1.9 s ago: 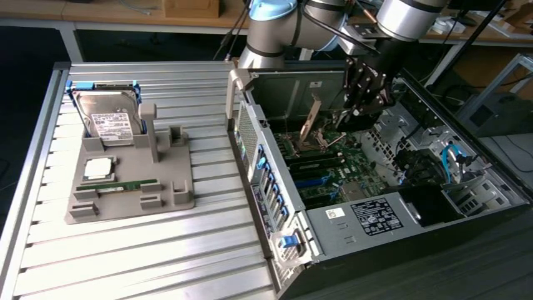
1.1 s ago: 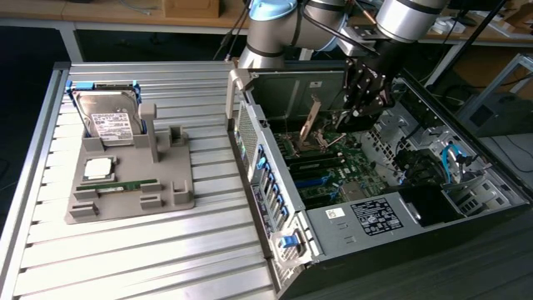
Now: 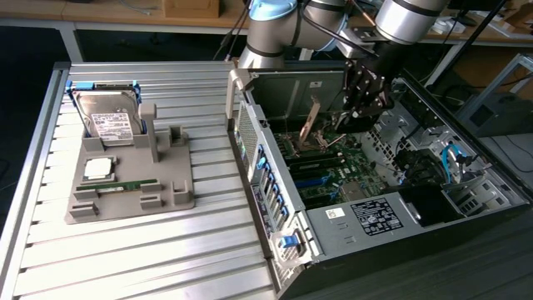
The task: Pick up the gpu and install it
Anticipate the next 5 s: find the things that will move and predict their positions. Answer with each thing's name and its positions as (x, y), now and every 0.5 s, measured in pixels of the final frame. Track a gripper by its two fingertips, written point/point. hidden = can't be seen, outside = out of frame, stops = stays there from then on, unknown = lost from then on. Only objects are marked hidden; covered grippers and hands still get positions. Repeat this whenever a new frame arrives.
green graphics card with black cooler: (337, 123) (337, 125) (337, 125) (337, 126) (337, 127) (338, 128) (338, 130) (338, 132) stops
gripper: (349, 116)/(353, 122) (349, 116)/(353, 122) (348, 117)/(352, 123) (348, 118)/(352, 124) (348, 119)/(352, 125) (349, 120)/(353, 126) (350, 122)/(354, 128) (351, 124)/(355, 130) stops

